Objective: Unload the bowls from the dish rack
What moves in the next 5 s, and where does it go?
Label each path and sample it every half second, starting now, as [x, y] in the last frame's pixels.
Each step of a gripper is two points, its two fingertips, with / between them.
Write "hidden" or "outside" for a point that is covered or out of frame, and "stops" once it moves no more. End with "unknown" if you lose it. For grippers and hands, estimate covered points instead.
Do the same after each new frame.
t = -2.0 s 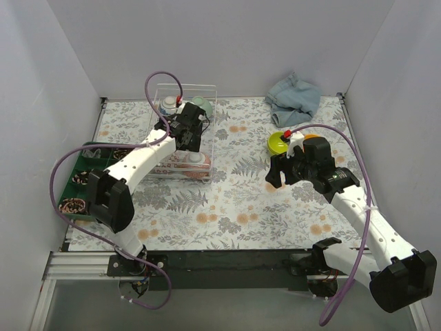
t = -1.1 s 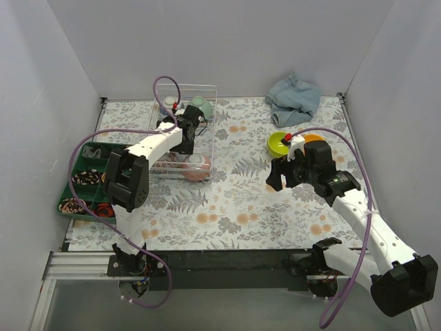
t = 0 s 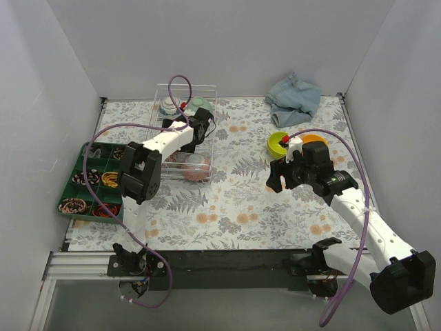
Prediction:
red and blue patterned bowl: [168, 159] [169, 158] [169, 157] [171, 151] [171, 144] [170, 139] [179, 131] [192, 130] [200, 134] [210, 136] [259, 160]
robot's left gripper: [158, 147]/[178, 151] [159, 144]/[177, 150] [160, 144]/[176, 149] [165, 141]/[182, 145] [165, 134]/[182, 133] [162, 131]/[179, 128] [169, 123]/[185, 115] [185, 126]/[198, 115] [192, 137]/[202, 125] [187, 137]/[202, 123] [161, 142]/[183, 134]
robot's right gripper: [267, 182]/[282, 174] [267, 183]/[282, 175] [267, 183]/[282, 175] [266, 183]/[281, 175] [257, 180]/[269, 171] [245, 174]/[255, 165] [220, 162]/[229, 150] [202, 141]/[210, 129] [196, 143]/[197, 141] [208, 148]/[208, 148] [262, 168]/[262, 168]

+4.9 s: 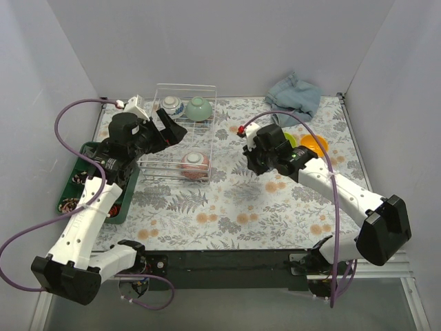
red and blue patterned bowl: [252, 159] [313, 173] [314, 175] stops
pink floral bowl: [195, 165] [195, 165] [195, 165] [195, 165] [195, 165] [195, 165] [195, 165] [195, 165] [196, 165] [197, 163] [189, 157]
robot's left gripper: [165, 138]/[186, 130] [157, 150]/[180, 143] [155, 152]/[179, 146] [166, 156]/[189, 150] [174, 153]/[195, 146] [172, 158]/[191, 148] [174, 165]/[194, 155] [178, 167]/[196, 156] [182, 168]/[199, 156] [184, 164]/[196, 155] [176, 156]/[190, 148]
robot's right gripper: [249, 165]/[249, 165] [298, 169]/[298, 169] [299, 175]/[309, 174] [294, 164]/[316, 163] [278, 165]/[298, 160] [274, 173]/[293, 164] [274, 178]/[292, 169] [273, 181]/[291, 172] [273, 183]/[291, 175] stops

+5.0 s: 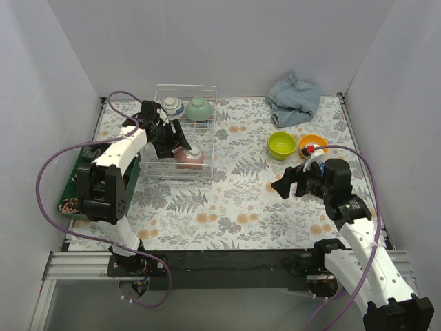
pink floral bowl: [189, 157] [177, 148] hidden hidden hidden [255, 172] [265, 172] [275, 172] [301, 169] [315, 173] [316, 173]
robot's left gripper: [176, 156]/[190, 148] [164, 143]/[180, 141] [183, 134]/[199, 143] [205, 139]/[217, 156] [233, 161]/[237, 180] [242, 165]/[245, 185] [243, 172]/[245, 192] [228, 159]/[243, 184] [207, 152]/[232, 164] [197, 171]/[222, 173] [194, 177]/[218, 177]
robot's right gripper: [272, 183]/[290, 176] [270, 182]/[286, 175] [267, 177]/[283, 168] [264, 166]/[278, 155] [255, 166]/[262, 152] [245, 185]/[246, 171] [245, 187]/[245, 186] [254, 178]/[254, 177] [293, 163]/[294, 163] [309, 168]/[311, 168] [301, 164]/[313, 165]

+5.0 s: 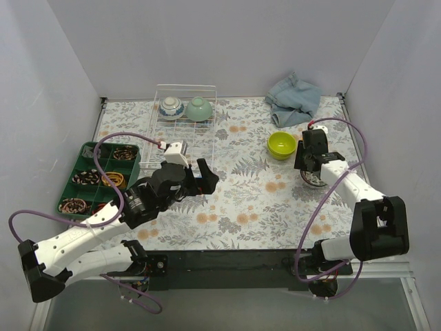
pale green bowl: [199, 108] [199, 108] [199, 108] [199, 109] [198, 121] [198, 150] [198, 154] stops
white wire dish rack: [181, 134] [181, 134] [181, 134] [181, 135] [180, 146] [179, 174] stops
blue and white bowl: [171, 108] [171, 108] [171, 108] [171, 108] [170, 119] [168, 146] hidden hidden hidden hidden hidden
robot's left gripper: [193, 177]/[218, 177] [193, 179]/[217, 177] [195, 147]/[219, 139] [175, 154]/[197, 143] [184, 168]/[205, 156] [191, 205]/[211, 189] [180, 170]/[196, 151] [181, 164]/[196, 147] [184, 160]/[199, 144] stops
robot's right gripper: [300, 164]/[313, 166] [292, 161]/[306, 163] [279, 165]/[299, 161] [265, 181]/[284, 173] [266, 181]/[285, 172] [266, 182]/[285, 172] [268, 181]/[287, 171] [268, 183]/[287, 172] stops

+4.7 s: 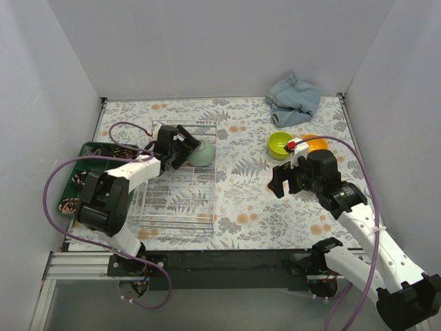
pale green bowl: [200, 154] [200, 154] [200, 153] [201, 152] [200, 154] [193, 157] [186, 157] [185, 159] hidden hidden [226, 165]
robot's left gripper: [186, 159]/[200, 143] [185, 165]/[199, 149] [187, 164]/[201, 148] [191, 163]/[201, 147] [191, 163]/[199, 148] [180, 163]/[192, 150] [169, 154]/[187, 149] [171, 146]/[189, 151] [183, 143]/[198, 157] [199, 151]/[208, 171] [214, 158]/[219, 180]
robot's right gripper: [268, 185]/[287, 174] [268, 185]/[287, 174] [268, 185]/[287, 174] [268, 185]/[287, 174] [268, 185]/[287, 174] [268, 185]/[286, 175] [262, 184]/[278, 173] [250, 183]/[262, 170] [240, 176]/[249, 162] [230, 165]/[235, 151] [222, 166]/[221, 151]

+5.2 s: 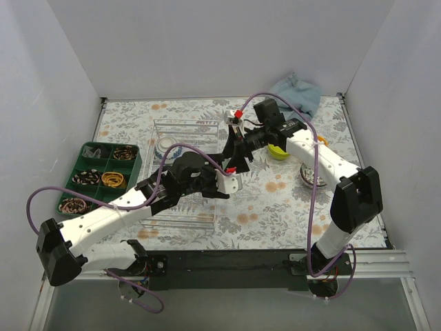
pale green bowl: [226, 165] [227, 167] [246, 171] [273, 173] [281, 172] stops
robot's left gripper: [220, 159]/[223, 181] [224, 159]/[226, 181] [221, 151]/[230, 176] [197, 137]/[219, 152] [179, 141]/[205, 145] [171, 146]/[197, 145] [167, 149]/[193, 145] [163, 146]/[189, 144] [164, 140]/[189, 144] [166, 143]/[187, 150] [165, 144]/[184, 153]
robot's right gripper: [222, 173]/[219, 159] [223, 174]/[223, 174] [232, 175]/[232, 174] [260, 173]/[261, 172] [271, 171]/[272, 170] [271, 173]/[273, 173] [258, 177]/[273, 172] [258, 166]/[280, 160] [267, 171]/[290, 165] [270, 177]/[292, 169] [270, 180]/[292, 172]

